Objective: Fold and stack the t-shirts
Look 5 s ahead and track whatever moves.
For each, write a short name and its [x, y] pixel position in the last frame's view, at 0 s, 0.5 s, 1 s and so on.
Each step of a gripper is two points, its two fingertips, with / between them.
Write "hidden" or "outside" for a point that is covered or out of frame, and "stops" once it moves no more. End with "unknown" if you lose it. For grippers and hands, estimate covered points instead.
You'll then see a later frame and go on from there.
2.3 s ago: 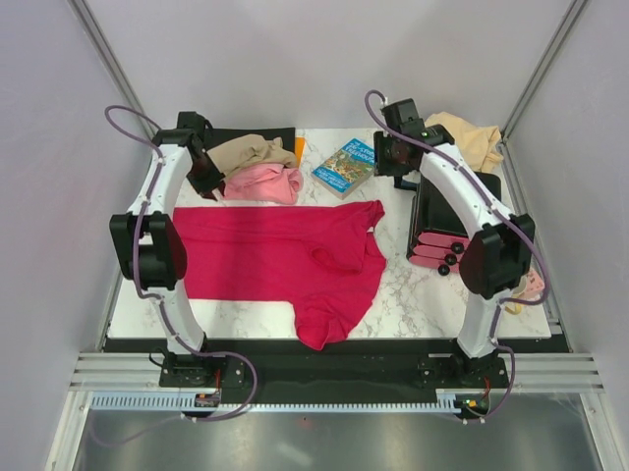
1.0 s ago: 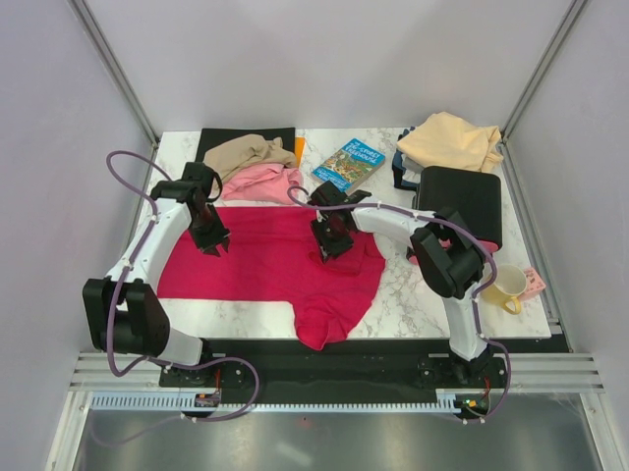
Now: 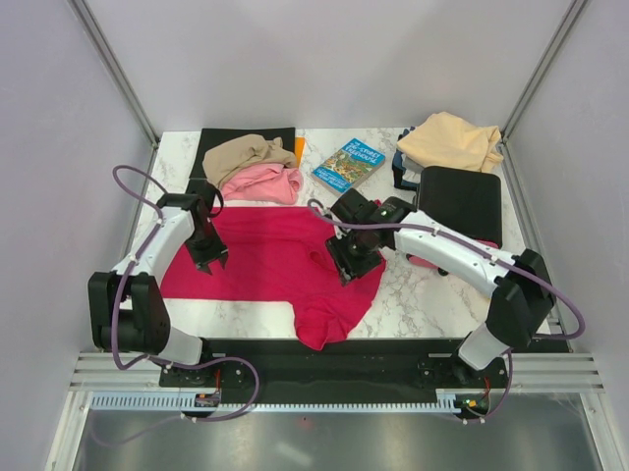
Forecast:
robot's left gripper: [211, 272]/[222, 267] [211, 283]/[221, 278] [207, 282]/[217, 277] [204, 282]/[214, 277] [202, 276]/[212, 271] stops
robot's right gripper: [343, 284]/[355, 277] [335, 332]/[350, 321] [326, 334]/[342, 323] [321, 335]/[337, 324] [317, 334]/[333, 323] [327, 337]/[342, 325] [332, 334]/[348, 322] [331, 324]/[347, 312] [325, 327]/[341, 316] [335, 337]/[348, 326] [334, 337]/[345, 328]

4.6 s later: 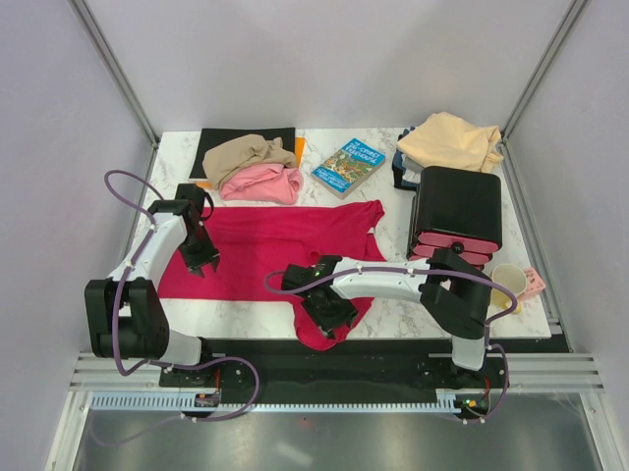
red t-shirt: [285, 262] [285, 262] [285, 262] [285, 262] [285, 262] [285, 262] [284, 261] [278, 256] [274, 252] stops
robot's left gripper: [204, 274]/[213, 270] [203, 274]/[213, 270] [204, 274]/[213, 270] [204, 274]/[213, 270] [204, 274]/[213, 270] [204, 274]/[213, 270] [179, 278]/[192, 271] [166, 294]/[179, 285] [160, 301]/[175, 289] [160, 305]/[174, 293] [153, 303]/[166, 291]
robot's right gripper: [334, 337]/[347, 327] [334, 337]/[345, 328] [329, 333]/[341, 324] [330, 334]/[341, 325] [335, 336]/[341, 331] [338, 335]/[338, 335] [336, 318]/[336, 318] [349, 285]/[349, 285] [352, 262]/[352, 262] [348, 263]/[348, 263] [354, 257]/[354, 257]

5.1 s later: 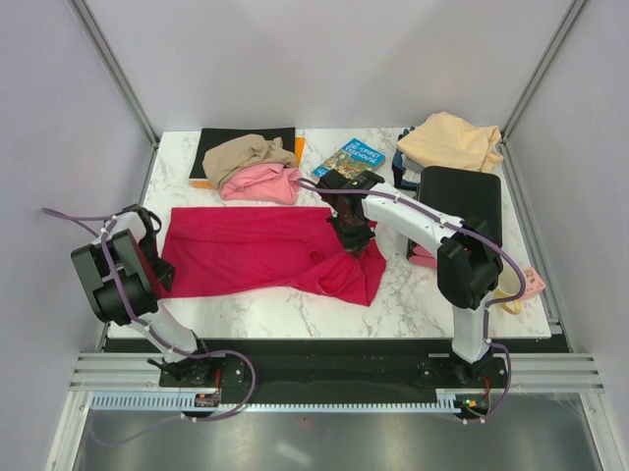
red t-shirt: [273, 251] [273, 251] [273, 251] [273, 248] [272, 245] [275, 242] stops
robot's left gripper: [153, 303]/[166, 292] [153, 300]/[163, 291] [156, 298]/[163, 292] [161, 295]/[164, 293] [165, 292]/[165, 292] [159, 265]/[159, 265] [157, 244]/[157, 244] [159, 232]/[159, 232] [158, 254]/[158, 254] [154, 265]/[154, 265] [159, 241]/[159, 241]
robot's right gripper: [355, 257]/[355, 257] [353, 258]/[353, 258] [355, 256]/[355, 256] [355, 244]/[355, 244] [361, 236]/[361, 236] [360, 231]/[360, 231] [356, 224]/[356, 224] [340, 236]/[340, 236] [348, 255]/[348, 255] [341, 229]/[341, 229] [342, 214]/[342, 214]

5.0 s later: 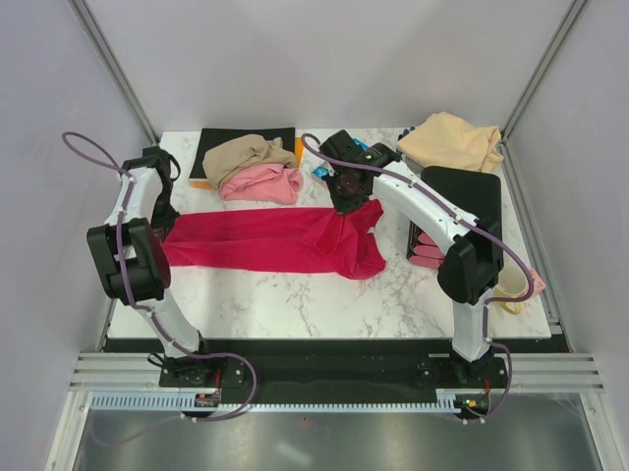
robot's left gripper: [160, 240]/[160, 240] [171, 241]/[171, 241] [167, 241]/[167, 241] [172, 242]/[172, 242] [173, 238]/[173, 238] [173, 236]/[173, 236] [170, 228]/[172, 228] [166, 215]/[168, 214] [183, 240]/[183, 240] [188, 234]/[188, 234] [193, 237]/[193, 237]
robot's right gripper: [342, 214]/[342, 214] [341, 204]/[341, 204] [343, 203]/[343, 203] [346, 206]/[346, 206] [347, 202]/[347, 202] [346, 204]/[346, 204] [345, 204]/[345, 204] [344, 205]/[344, 205] [345, 215]/[345, 215] stops

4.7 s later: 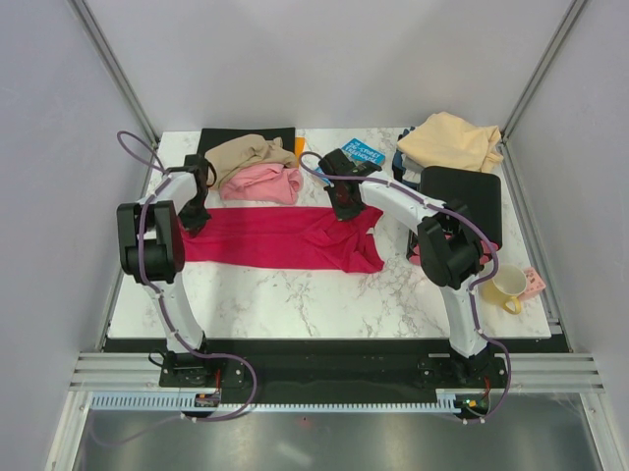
red t-shirt: [282, 236] [282, 236] [282, 236] [282, 236] [282, 238] [282, 246] [278, 257] [269, 265] [269, 264] [272, 263] [279, 264]
robot's left gripper: [192, 236]/[192, 236] [192, 236]/[192, 236] [187, 242]/[189, 241] [191, 247]/[191, 247] [191, 248]/[191, 248] [202, 276]/[202, 276] [217, 298]/[217, 298] [231, 307]/[231, 307] [235, 309]/[235, 309] [240, 312]/[240, 312] [247, 317]/[247, 317]
robot's right gripper: [346, 219]/[346, 219] [347, 211]/[348, 211] [337, 217]/[339, 216] [332, 247]/[333, 246] [336, 254]/[336, 254] [337, 253]/[337, 253] [335, 265]/[335, 265] [308, 250]/[308, 250] [308, 226]/[308, 226] [321, 220]/[321, 220] [339, 222]/[339, 222]

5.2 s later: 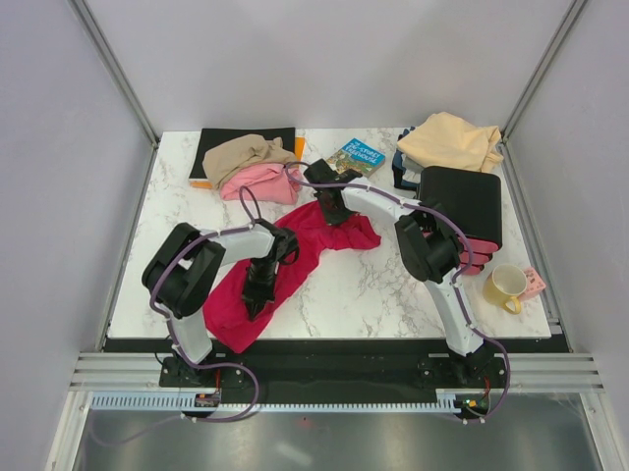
red t-shirt: [281, 265] [299, 270] [312, 271] [316, 269] [320, 266] [326, 263] stops
robot's left gripper: [252, 318]/[252, 318] [278, 325]/[278, 325] [289, 334]/[289, 334] [291, 333]/[291, 333] [300, 327]/[300, 327] [307, 320]/[307, 320] [298, 308]/[299, 309] [303, 247]/[307, 247] [288, 249]/[292, 250] stops
robot's right gripper: [339, 223]/[339, 223] [351, 222]/[351, 222] [367, 219]/[368, 218] [372, 211]/[373, 211] [372, 203]/[373, 202] [376, 200]/[377, 199] [373, 202]/[378, 201] [364, 157]/[370, 156] [363, 171]/[372, 170] [368, 168]/[379, 168] [360, 167]/[371, 168]

